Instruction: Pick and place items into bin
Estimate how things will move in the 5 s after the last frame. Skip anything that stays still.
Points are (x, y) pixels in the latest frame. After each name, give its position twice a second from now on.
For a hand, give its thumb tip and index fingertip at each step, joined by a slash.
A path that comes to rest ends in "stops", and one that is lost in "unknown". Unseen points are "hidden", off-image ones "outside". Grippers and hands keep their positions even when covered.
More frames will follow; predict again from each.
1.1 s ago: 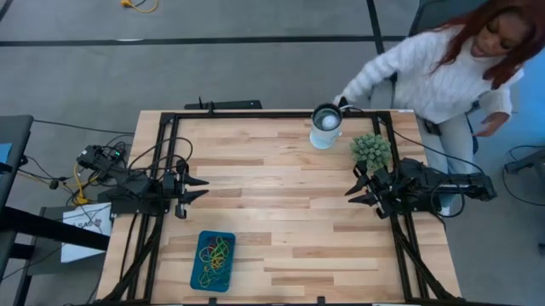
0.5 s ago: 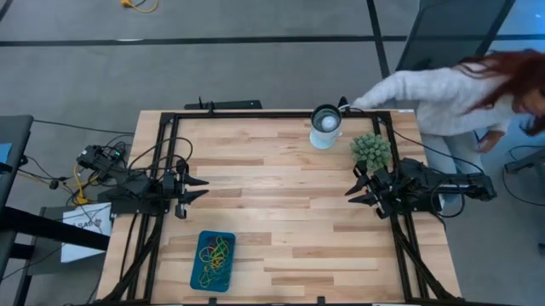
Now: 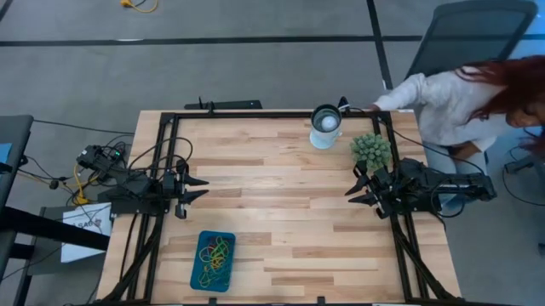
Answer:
black office chair: (462, 82) (484, 100) (499, 141) (502, 177) (506, 212) (507, 242) (502, 262) (504, 285) hidden hidden hidden
black phone: (456, 150) (451, 155) (465, 166) (473, 190) (489, 223) (531, 292) hidden hidden hidden hidden hidden
hand on the left: (371, 110)/(364, 110) (367, 110)/(360, 110) (370, 110)/(363, 109) (396, 110)/(389, 107) (404, 125)/(399, 112) (404, 130)/(400, 122) (427, 164)/(424, 152) (457, 266)/(450, 256) outside outside outside
hand on the right: (454, 150)/(450, 157) (455, 158)/(452, 166) (463, 167)/(461, 175) (477, 193)/(473, 200) (485, 231)/(478, 235) (521, 282)/(517, 293) outside outside outside outside outside

